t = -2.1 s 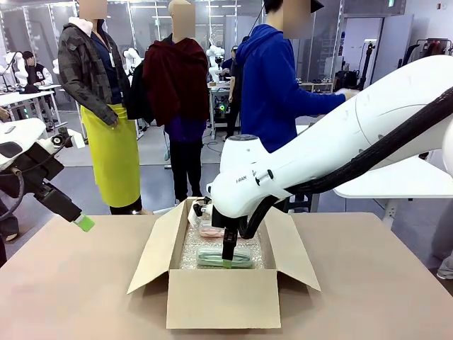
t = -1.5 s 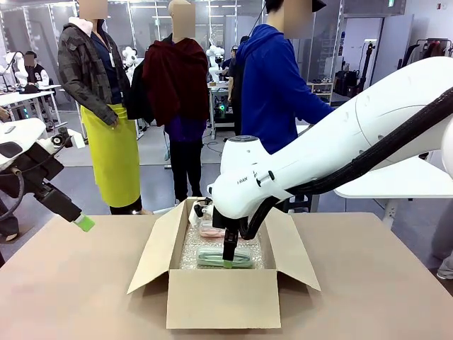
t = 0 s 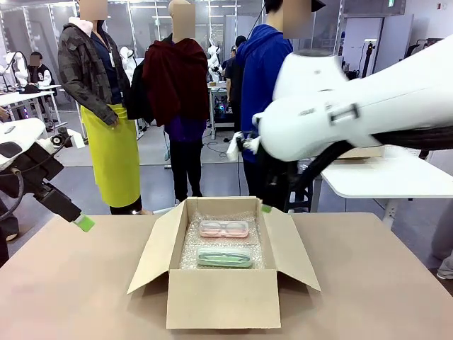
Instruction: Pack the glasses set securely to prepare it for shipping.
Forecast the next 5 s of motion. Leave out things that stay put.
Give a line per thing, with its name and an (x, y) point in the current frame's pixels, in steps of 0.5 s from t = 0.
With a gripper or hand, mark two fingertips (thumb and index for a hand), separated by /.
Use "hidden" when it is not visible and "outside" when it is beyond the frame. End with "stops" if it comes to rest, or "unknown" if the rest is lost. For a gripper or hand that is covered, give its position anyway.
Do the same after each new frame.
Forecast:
hand on the left: outside (332, 137)/(334, 142) (334, 136)/(336, 141) (331, 134)/(332, 140) (328, 140)/(329, 147) (329, 145)/(330, 153) (331, 146)/(332, 154) stops
hand on the right: outside outside outside (310, 115)/(313, 120) outside outside outside (314, 126)/(316, 130) stops
robot's left gripper: (90, 227)/(77, 214) (90, 227)/(77, 214) (90, 227)/(77, 214) (90, 217)/(76, 209) (108, 224)/(91, 233) (130, 236)/(115, 252) (141, 237)/(126, 253) (139, 236)/(125, 252) (144, 236)/(132, 255) (148, 238)/(138, 259) (152, 242)/(145, 265)
robot's right gripper: (272, 188)/(264, 210) (339, 186)/(323, 208) (366, 186)/(346, 205) stops

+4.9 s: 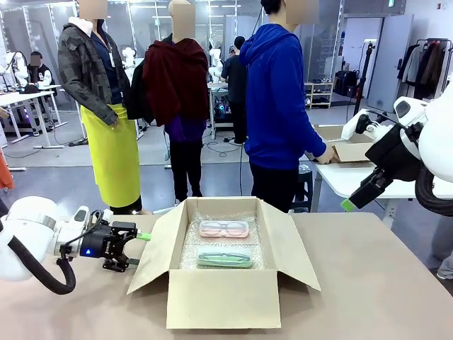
open cardboard box: (224, 261) (228, 259) (228, 259) (228, 259) (228, 259) (198, 268) (154, 265) (111, 262) (86, 261) (81, 261) (81, 262)
green glasses case: (224, 258) (230, 257) (231, 256) (231, 256) (231, 256) (204, 268) (164, 262) (123, 259) (99, 259) (93, 259) (93, 259)
pink glasses case: (224, 229) (227, 228) (227, 228) (227, 228) (227, 228) (209, 237) (173, 233) (137, 230) (114, 230) (109, 230) (109, 230)
open cardboard box: (344, 144) (344, 144) (344, 144) (344, 144) (344, 144) (344, 144) (344, 144) (344, 144) (343, 144) (339, 142) (334, 140)
hand on the left: (333, 147)/(335, 154) (333, 147)/(335, 154) (333, 147)/(335, 154) (333, 147)/(335, 154) (333, 147)/(335, 154) (333, 147)/(335, 154) (333, 146)/(335, 154) (333, 146)/(335, 154) (331, 145)/(333, 153) (325, 143)/(326, 151) (316, 140)/(316, 149)
robot's left gripper: (151, 241)/(143, 264) (153, 250)/(152, 253) (143, 240)/(143, 246) (144, 245)/(144, 245) (144, 245)/(144, 245) (120, 245)/(120, 245) (75, 240)/(75, 241) (24, 235)/(24, 235) outside outside outside

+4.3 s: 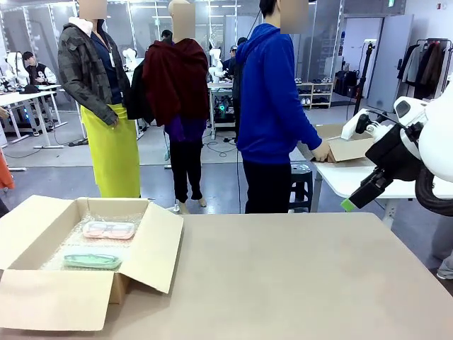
open cardboard box: (341, 143) (336, 141) (331, 139) (320, 131) (305, 117) (293, 108) (271, 118) (241, 191) (221, 257) (220, 261) (220, 262)
bubble wrap sheet: (338, 140) (334, 139) (331, 137) hidden hidden hidden hidden hidden (223, 242) stops
hand on the left: (328, 144)/(331, 152) (319, 141)/(320, 150) (310, 139)/(310, 148) (292, 132)/(290, 142) (268, 120)/(267, 131) (258, 107)/(253, 115) (223, 124)/(220, 134) (194, 166)/(189, 173) (185, 197)/(177, 197) (188, 201)/(179, 203) (199, 199)/(188, 204)
hand on the right: (314, 125)/(316, 128) (310, 125)/(314, 125) (306, 125)/(311, 123) (297, 118)/(302, 116) (324, 105)/(331, 110) (332, 105)/(334, 114) (318, 118)/(318, 132) (283, 162)/(289, 171) (258, 201)/(266, 204) (265, 201)/(272, 205) (279, 198)/(282, 203)
robot's left gripper: outside outside outside outside outside/(7, 195) (57, 227)/(67, 208) (84, 238)/(89, 216) stops

